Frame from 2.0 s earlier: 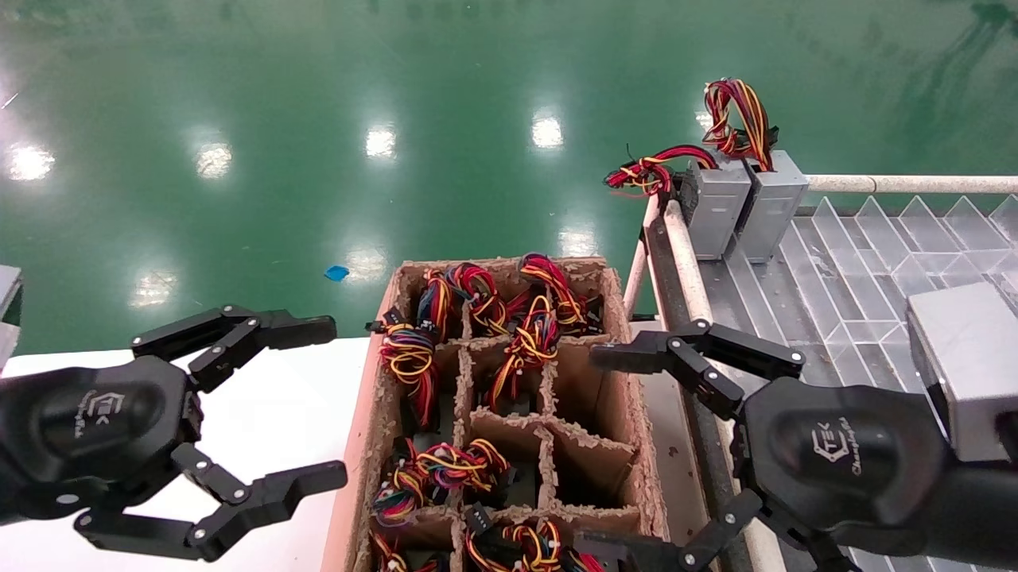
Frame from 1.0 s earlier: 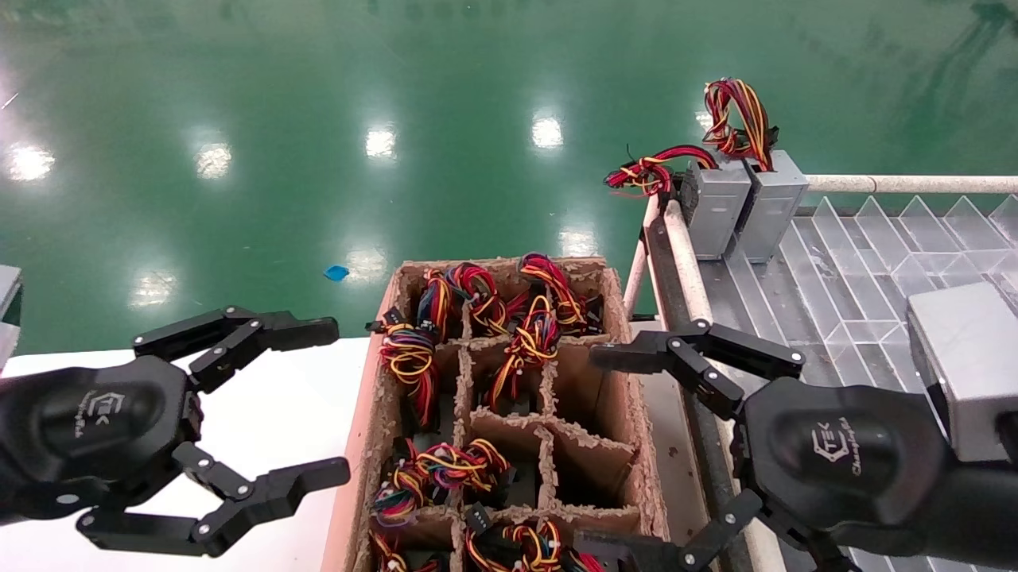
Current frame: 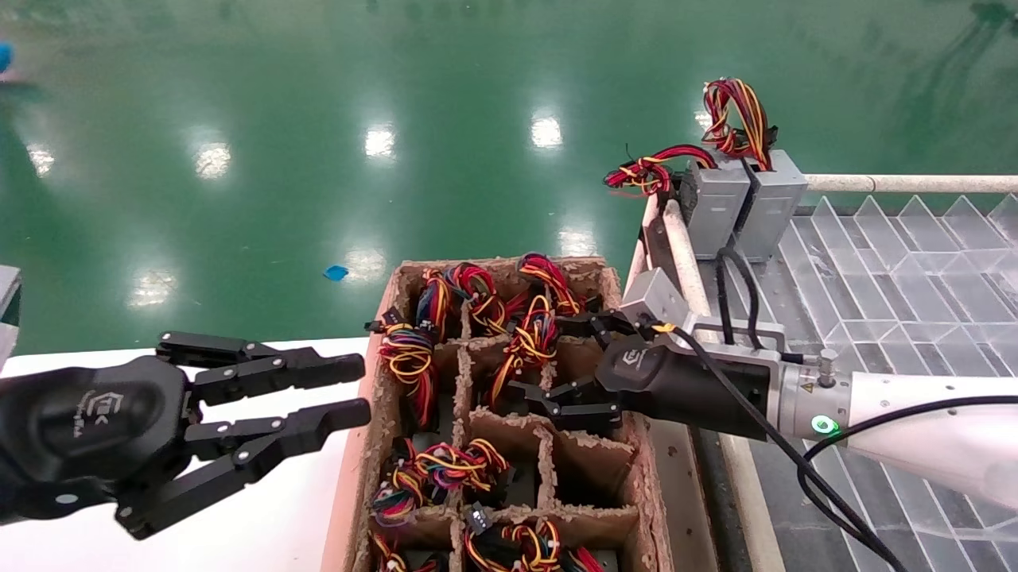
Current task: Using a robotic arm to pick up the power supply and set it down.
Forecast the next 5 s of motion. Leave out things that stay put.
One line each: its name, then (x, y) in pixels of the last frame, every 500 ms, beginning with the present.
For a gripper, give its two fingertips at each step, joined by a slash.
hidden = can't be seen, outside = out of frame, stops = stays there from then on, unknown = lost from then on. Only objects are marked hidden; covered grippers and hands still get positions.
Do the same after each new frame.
grey power supply with coloured cables: (514, 405) (514, 405) (514, 405) (516, 383) (542, 302) (604, 130) (763, 172) (785, 220) (755, 215) (745, 220) (735, 225)
robot's left gripper: (365, 413)/(361, 361) (367, 392)/(366, 379) stops
robot's right gripper: (515, 406)/(546, 350) (508, 397)/(535, 349) (515, 381)/(531, 353) (514, 349)/(521, 336) (531, 204)/(539, 190) outside (818, 19)/(830, 3) (807, 110)/(817, 97) (768, 100)/(777, 88) (748, 100)/(757, 89) (721, 138)/(728, 128)

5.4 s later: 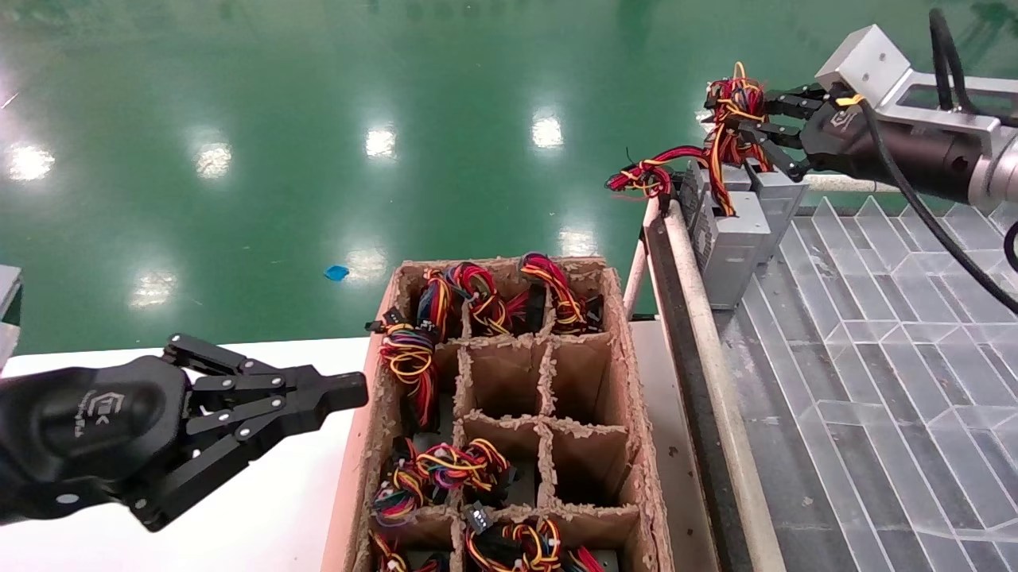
robot's left gripper: (367, 389)/(367, 382) (367, 389)/(367, 382) (367, 389)/(367, 382) (367, 389)/(367, 382) (367, 389)/(367, 382) (367, 396)/(366, 376) (363, 422)/(358, 354) (348, 454)/(342, 333) (340, 467)/(334, 326) stops
robot's right gripper: (721, 136)/(728, 125) (703, 148)/(718, 124) (705, 137)/(736, 87) (693, 113)/(738, 42) (670, 153)/(716, 80) (640, 228)/(677, 149) (607, 360)/(630, 260) (590, 562)/(592, 410) outside/(590, 422) (591, 564)/(592, 412) (591, 560)/(592, 409)

